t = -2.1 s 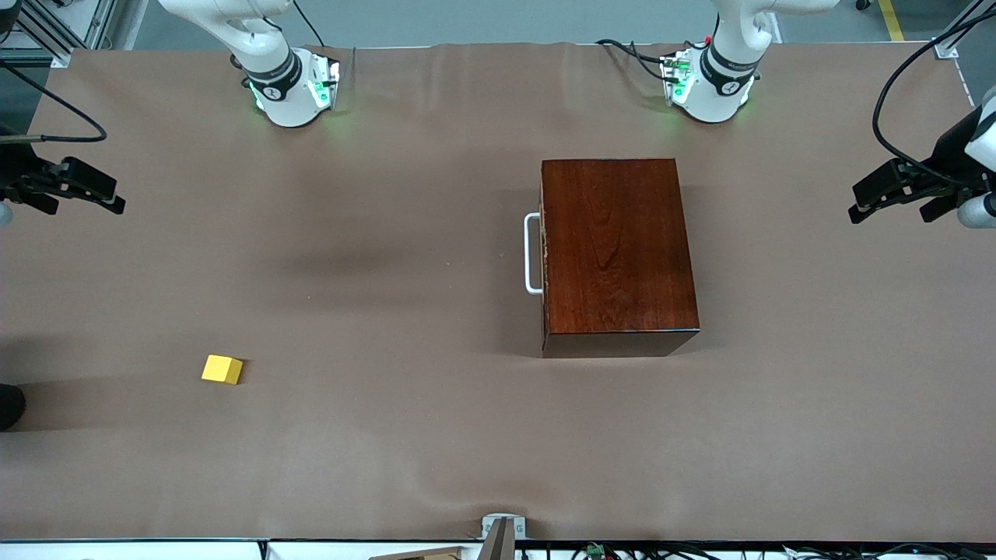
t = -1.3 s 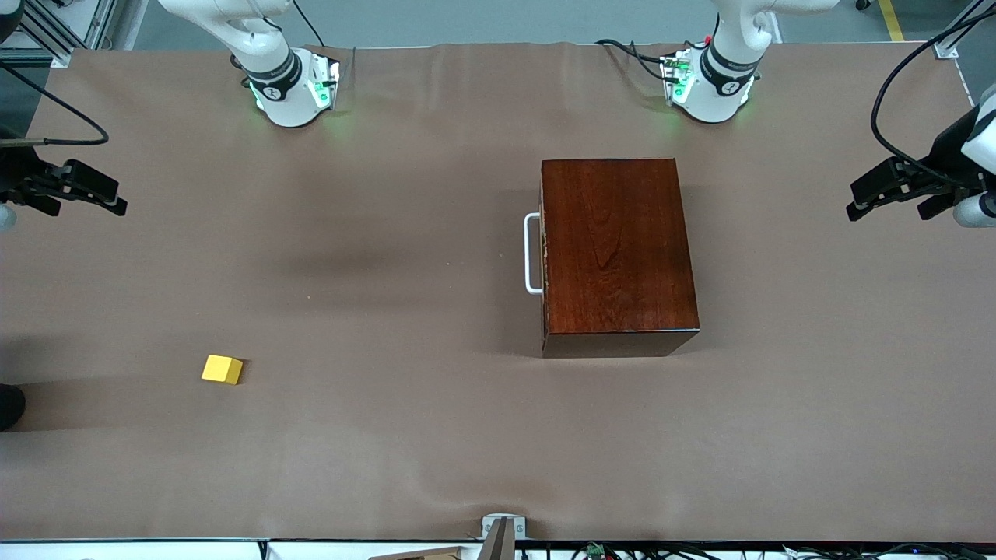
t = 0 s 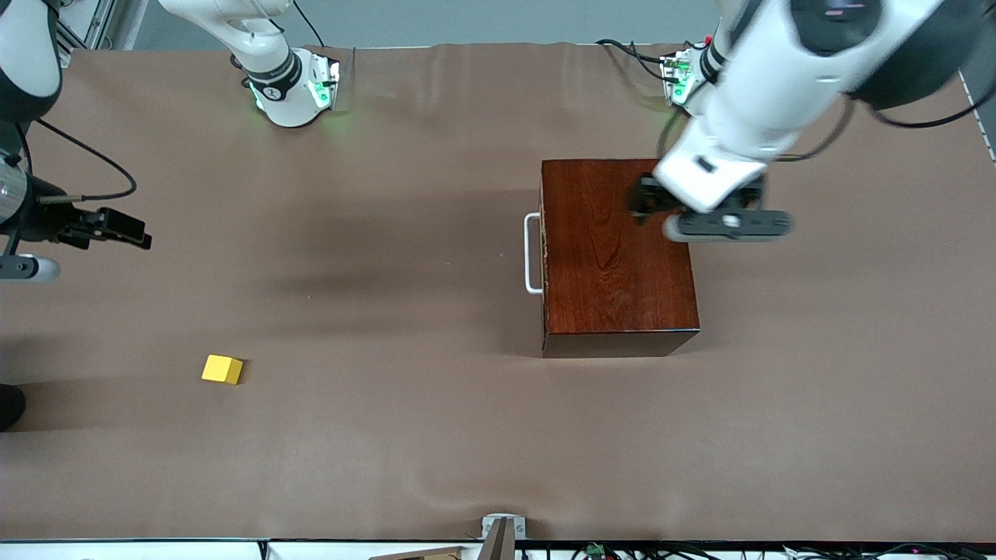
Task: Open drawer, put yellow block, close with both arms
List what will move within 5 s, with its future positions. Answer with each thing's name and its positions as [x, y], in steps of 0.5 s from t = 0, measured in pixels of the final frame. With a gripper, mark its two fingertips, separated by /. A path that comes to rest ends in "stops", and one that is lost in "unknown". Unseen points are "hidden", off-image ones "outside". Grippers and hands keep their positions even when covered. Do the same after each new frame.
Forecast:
robot's left gripper: [639, 221]/[700, 221] [538, 205]/[597, 204] [516, 188]/[575, 187] [478, 186]/[531, 181] [482, 210]/[531, 202] [474, 233]/[521, 228] [482, 247]/[527, 242] stops
robot's right gripper: [91, 243]/[148, 243] [111, 274]/[165, 274] [130, 302]/[182, 303] [160, 327]/[207, 329] [175, 355]/[219, 357] [185, 361]/[228, 365] [193, 364]/[234, 368] [198, 365]/[238, 370] [200, 366]/[240, 370] [205, 367]/[237, 370] [208, 368]/[232, 370]

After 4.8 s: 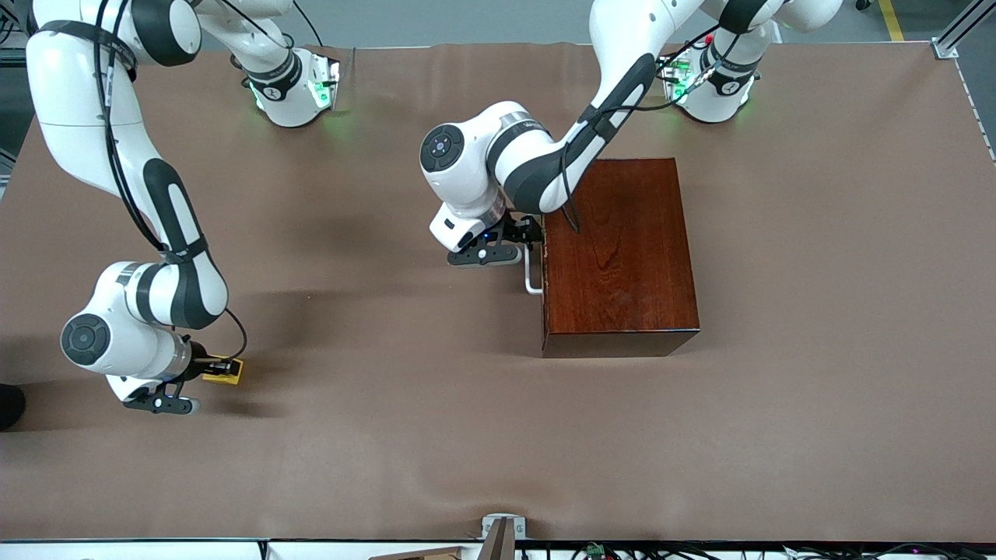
yellow block: [223, 370] [218, 373] [206, 387] [185, 392] [163, 391] [169, 391] [186, 392] [196, 395] [187, 397] [181, 395] [182, 390]
wooden drawer with white handle: [604, 255] [602, 255] [593, 255] [582, 255] [576, 255] [567, 255] [558, 255] [545, 255] [536, 255] stops
robot's left gripper: [487, 250]/[529, 246] [487, 249]/[528, 246] [476, 253]/[519, 250] [462, 255]/[505, 253] [456, 254]/[499, 252] [449, 253]/[492, 252] [435, 252]/[478, 252] [425, 251]/[469, 251] [417, 251]/[461, 251] stops
robot's right gripper: [210, 367]/[234, 370] [206, 370]/[229, 372] [192, 389]/[217, 389] [175, 392]/[201, 392] [144, 388]/[172, 388] [154, 395]/[183, 395] [166, 390]/[195, 383] [177, 396]/[206, 383] [174, 401]/[202, 385] [162, 398]/[191, 381] [164, 392]/[192, 374]

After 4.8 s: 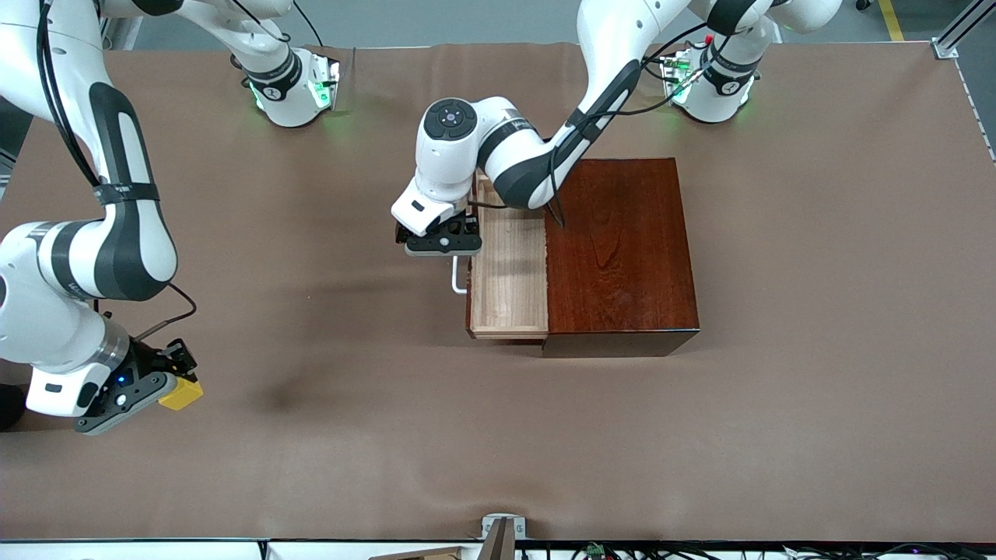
yellow block: [179, 392] [187, 387] [198, 382] [244, 375] [347, 345] [461, 297] [496, 279] [502, 280] stops
robot's left gripper: [413, 249]/[457, 248] [423, 246]/[468, 242] [423, 205]/[475, 198] [552, 166]/[613, 158] [730, 214]/[793, 208] [806, 245]/[869, 243] [824, 253]/[888, 253] [830, 255]/[894, 254] stops
robot's right gripper: [162, 396]/[191, 378] [165, 388]/[193, 370] [180, 389]/[206, 368] [229, 386]/[251, 361] [331, 358]/[345, 330] [460, 305]/[461, 277] [496, 285]/[493, 260] [503, 289]/[499, 264] [507, 292]/[503, 268] [508, 302]/[502, 260] [509, 300]/[503, 257]

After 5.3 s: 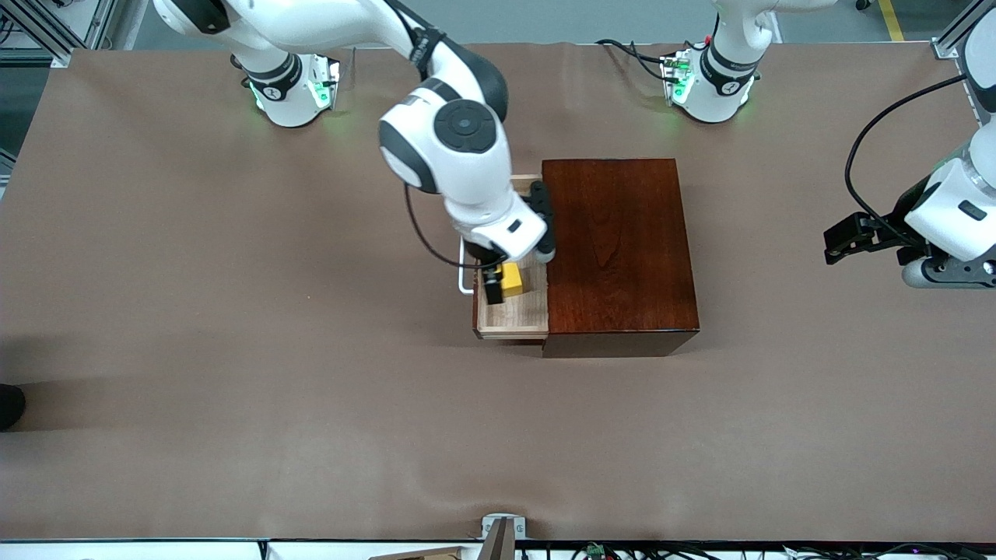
robot's left gripper: [830, 259]/[897, 259] [792, 253]/[859, 259] [642, 197]/[702, 221] [552, 153]/[592, 197] [430, 158]/[446, 205] [437, 208]/[441, 250] [456, 237]/[456, 278] [454, 237]/[454, 277] [454, 238]/[454, 279] [464, 232]/[464, 273] [473, 226]/[473, 267]
robot's right gripper: [495, 298]/[492, 253] [349, 357]/[371, 306] [212, 370]/[256, 325] [121, 334]/[183, 303] [54, 253]/[120, 243] [55, 220]/[117, 221] [57, 217]/[116, 218] [52, 207]/[111, 209] stops

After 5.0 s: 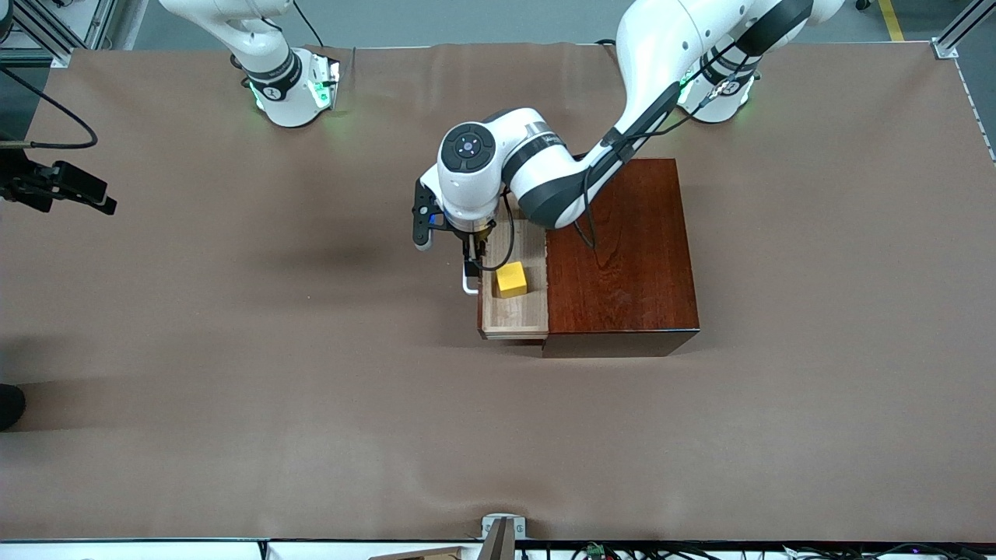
yellow block: [510, 280] [532, 280] [540, 280] [548, 280] hidden hidden hidden hidden hidden hidden hidden
wooden drawer with white handle: [543, 255] [565, 255] [573, 255] [587, 255] [600, 255] stops
robot's left gripper: [473, 226]/[473, 267] [495, 221]/[496, 264] [502, 225]/[504, 268] [518, 225]/[522, 267] [532, 223]/[537, 266] [532, 221]/[538, 264] [506, 211]/[527, 254] [684, 227]/[745, 264] [826, 249]/[902, 272] [873, 237]/[947, 249] [835, 262]/[902, 260]

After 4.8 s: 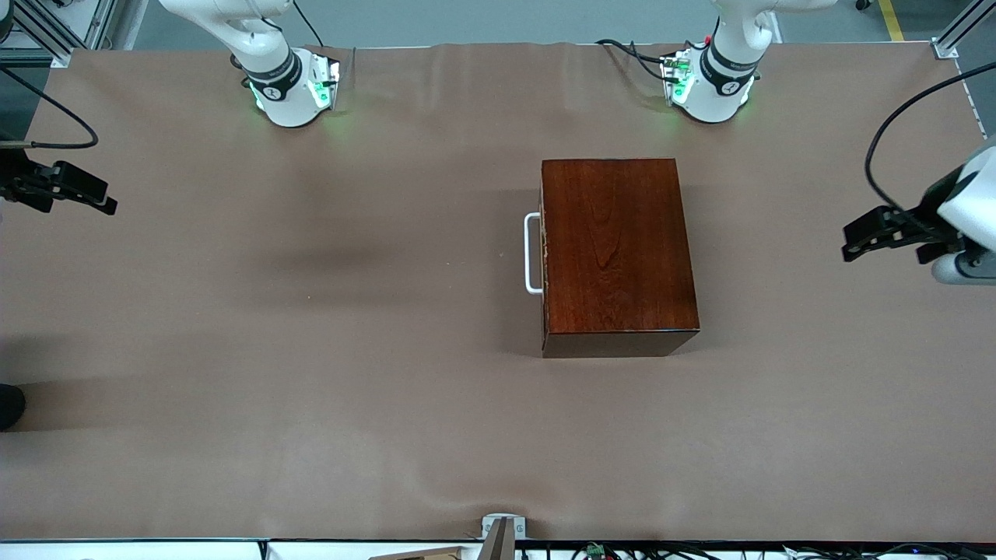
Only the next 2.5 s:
robot's left gripper: [847, 257]/[916, 258] [834, 254]/[900, 253] [842, 239]/[910, 241] [842, 237]/[909, 236] [839, 232]/[906, 231] [836, 226]/[903, 227]

